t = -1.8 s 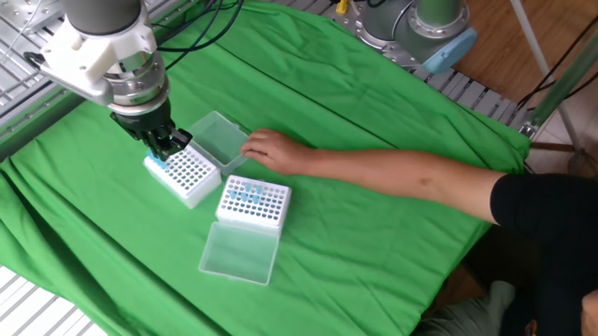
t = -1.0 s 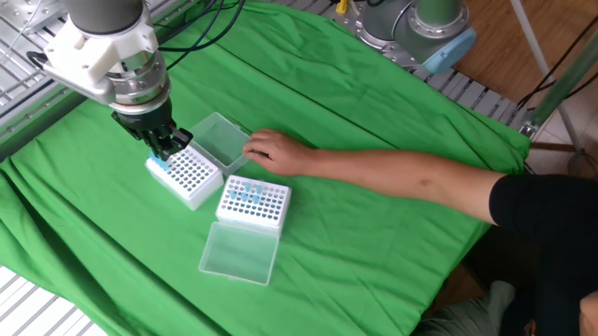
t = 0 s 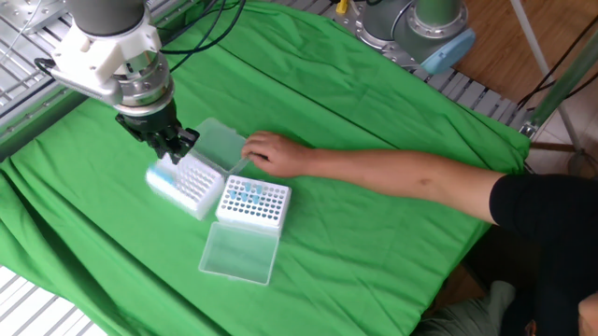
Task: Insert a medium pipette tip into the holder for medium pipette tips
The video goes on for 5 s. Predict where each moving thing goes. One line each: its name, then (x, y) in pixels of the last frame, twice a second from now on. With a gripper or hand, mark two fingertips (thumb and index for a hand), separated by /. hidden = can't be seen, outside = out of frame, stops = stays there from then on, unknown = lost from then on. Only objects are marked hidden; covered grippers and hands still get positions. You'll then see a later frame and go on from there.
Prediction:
human hand: (250, 157)/(242, 155) (251, 165)/(239, 161) (277, 186)/(261, 178) (280, 193)/(269, 183) (279, 187)/(276, 182) (279, 184)/(276, 179) stops
gripper: (178, 161)/(163, 155) (199, 171)/(185, 164) (223, 187)/(210, 179) (233, 193)/(220, 185) (236, 197)/(224, 189) (236, 198)/(225, 190) (237, 198)/(226, 190) (238, 196)/(230, 191) (238, 195)/(234, 192) (235, 191)/(235, 191) (234, 185)/(233, 185)

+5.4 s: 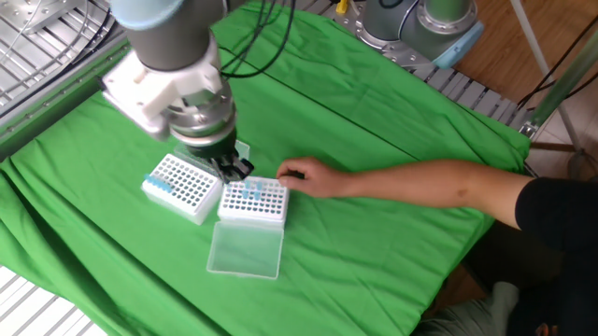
white pipette tip box with clear lid: (250, 226) (247, 242) (222, 255) (207, 255) (195, 251) (184, 248) stops
blue pipette tip: (228, 184) (198, 177) (167, 179) (163, 180) (168, 180) stops
blue pipette tip: (249, 186) (260, 203) (250, 228) (239, 236) (228, 239) (217, 242) stops
blue pipette tip: (246, 194) (254, 211) (240, 231) (228, 237) (217, 237) (206, 238) stops
human hand: (279, 180)/(277, 176) (293, 203)/(279, 189) (274, 239)/(255, 217) (260, 243)/(244, 224) (251, 235)/(241, 222) (242, 227)/(237, 220) (247, 227)/(243, 223) (259, 232)/(254, 230) (263, 235)/(258, 233) stops
gripper: (229, 176)/(228, 176) (205, 165)/(204, 164) (170, 167)/(170, 167) (158, 176)/(157, 176) (166, 175)/(166, 175) (173, 170)/(172, 170) stops

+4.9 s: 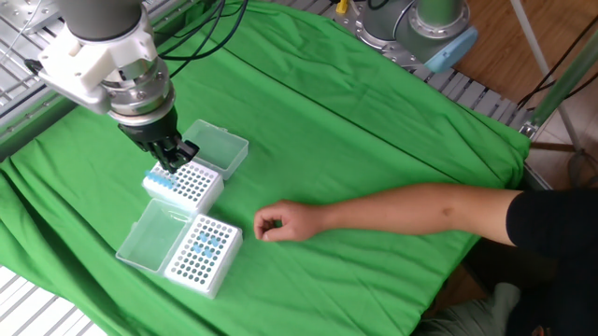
gripper: (174, 168)/(173, 167) (172, 170)/(171, 169) (171, 172)/(168, 170) (177, 175)/(165, 170) (187, 182)/(175, 176) (208, 205)/(197, 198) (220, 226)/(209, 217) (224, 242)/(213, 233) (221, 246)/(211, 237) (219, 246)/(212, 240) (217, 237)/(217, 237)

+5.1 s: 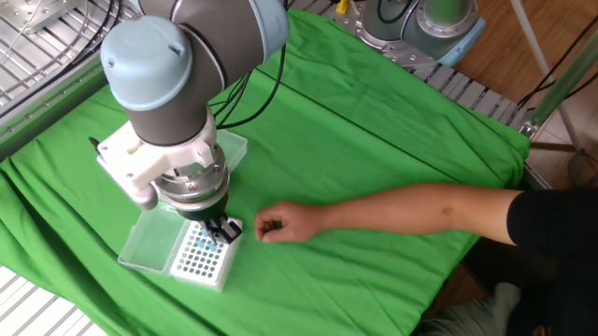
white pipette tip box with clear lid: (183, 246) (184, 241) (186, 239) (186, 239) (190, 240) (195, 239) (206, 234) (211, 232) stops
blue pipette tip: (217, 239) (218, 227) (216, 212) (210, 194) (189, 184) (175, 178) (172, 176) (172, 177) (173, 179) stops
blue pipette tip: (206, 233) (208, 225) (208, 221) (208, 221) (211, 221) (215, 218) (222, 208) (225, 203) stops
human hand: (263, 238)/(257, 236) (263, 238)/(257, 236) (263, 238)/(257, 236) (263, 238)/(257, 236) (261, 264)/(242, 257) (262, 275)/(237, 265) (270, 253)/(256, 247) (274, 244)/(265, 241) stops
gripper: (217, 235)/(217, 235) (217, 219)/(216, 219) (214, 203)/(214, 202) (208, 185)/(207, 184) (190, 175)/(190, 175) (174, 170)/(174, 169) (169, 167)/(169, 167) (170, 169)/(170, 169) (173, 172)/(167, 169) (180, 173)/(166, 167) (195, 181)/(184, 175)

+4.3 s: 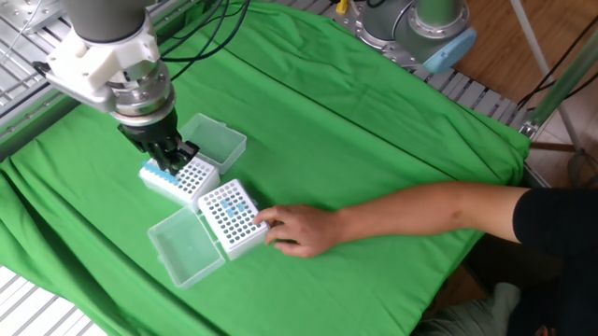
blue pipette tip: (225, 203) (225, 203) (225, 203) (225, 203) (225, 203) (225, 203) (225, 203) (225, 201) (223, 197) (213, 188) (202, 180)
human hand: (275, 245)/(265, 242) (275, 245)/(266, 242) (275, 245)/(266, 242) (275, 245)/(266, 242) (275, 245)/(266, 242) (275, 245)/(266, 242) (275, 245)/(266, 242) (274, 245)/(266, 242) (274, 245)/(267, 243) (276, 248)/(269, 246) (280, 254)/(272, 252)
gripper: (178, 173)/(166, 167) (187, 176)/(174, 170) (212, 193)/(201, 186) (224, 202)/(213, 195) (231, 202)/(219, 195) (233, 203)/(221, 196) (232, 206)/(222, 200) (224, 201)/(223, 201) (224, 193)/(223, 192) (218, 180)/(218, 180) (204, 171)/(203, 171)

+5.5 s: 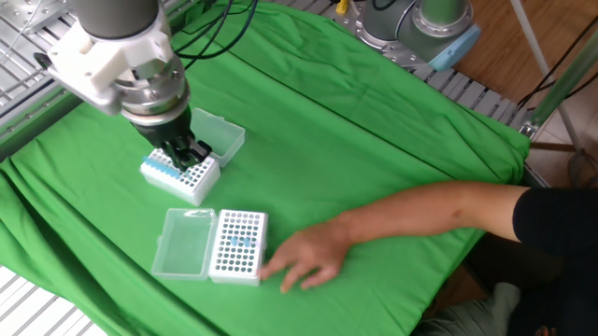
white pipette tip box with clear lid: (192, 158) (192, 158) (192, 158) (194, 159) (196, 159) (202, 162) (205, 165) stops
white pipette tip box with clear lid: (213, 246) (213, 246) (213, 246) (213, 246) (213, 246) (213, 246) (213, 246) (213, 250) (206, 256) stops
human hand: (303, 287)/(283, 290) (250, 170)/(237, 147) (244, 163)/(229, 147) (247, 166)/(231, 151) (249, 170)/(234, 154) (255, 180)/(240, 166) (269, 251)/(247, 240) (278, 287)/(259, 278) (272, 271)/(263, 264) (270, 266)/(265, 261) (271, 265)/(266, 260)
gripper: (185, 165)/(185, 164) (177, 161)/(177, 161) (176, 162)/(175, 162) (177, 164)/(176, 164) (186, 170)/(175, 165) (192, 173)/(179, 167) (210, 190)/(198, 183) (230, 221)/(220, 213) (238, 233)/(229, 225) stops

